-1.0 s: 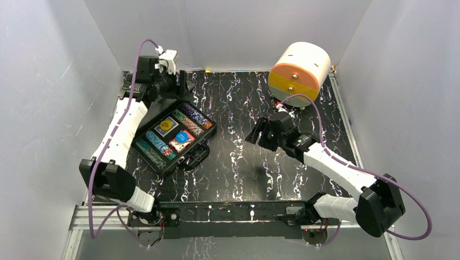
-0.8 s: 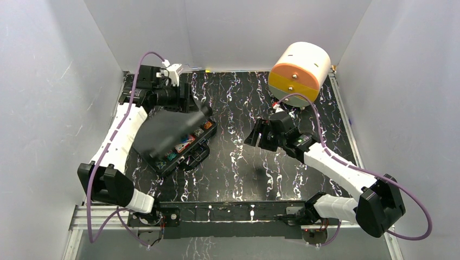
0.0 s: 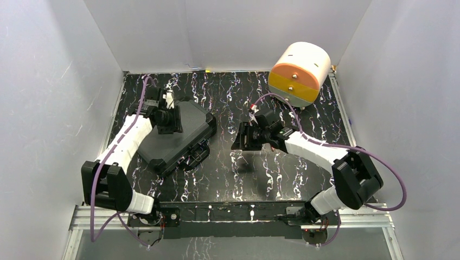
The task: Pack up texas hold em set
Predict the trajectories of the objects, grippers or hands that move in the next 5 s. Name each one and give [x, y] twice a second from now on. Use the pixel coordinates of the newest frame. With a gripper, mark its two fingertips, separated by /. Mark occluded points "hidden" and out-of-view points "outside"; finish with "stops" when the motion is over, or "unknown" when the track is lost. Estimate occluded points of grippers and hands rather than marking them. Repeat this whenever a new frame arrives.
robot's right gripper: [231, 147]/[242, 148] [212, 150]/[224, 154] [196, 163]/[207, 167] [191, 158]/[201, 161] [192, 159]/[201, 161] [187, 150]/[194, 152] [185, 150]/[193, 151] [193, 156]/[206, 157] [193, 160]/[201, 161] stops

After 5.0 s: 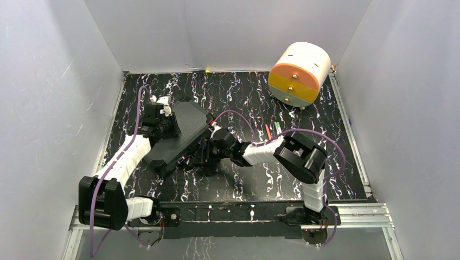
robot's left gripper: [178, 133]/[181, 133] [178, 133]/[181, 133] [178, 133]/[181, 132] [177, 132]/[184, 131] [163, 123]/[177, 119] [156, 131]/[169, 126] [156, 131]/[167, 127] [158, 131]/[167, 127] [158, 129]/[167, 125] [148, 111]/[166, 105] [126, 114]/[149, 107]
robot's right gripper: [193, 160]/[200, 161] [190, 153]/[198, 153] [184, 149]/[193, 149] [187, 147]/[195, 146] [196, 151]/[201, 150] [193, 152]/[197, 151] [195, 153]/[197, 153] [195, 154]/[195, 154] [191, 153]/[192, 153] [219, 130]/[230, 128] [278, 110]/[304, 112]

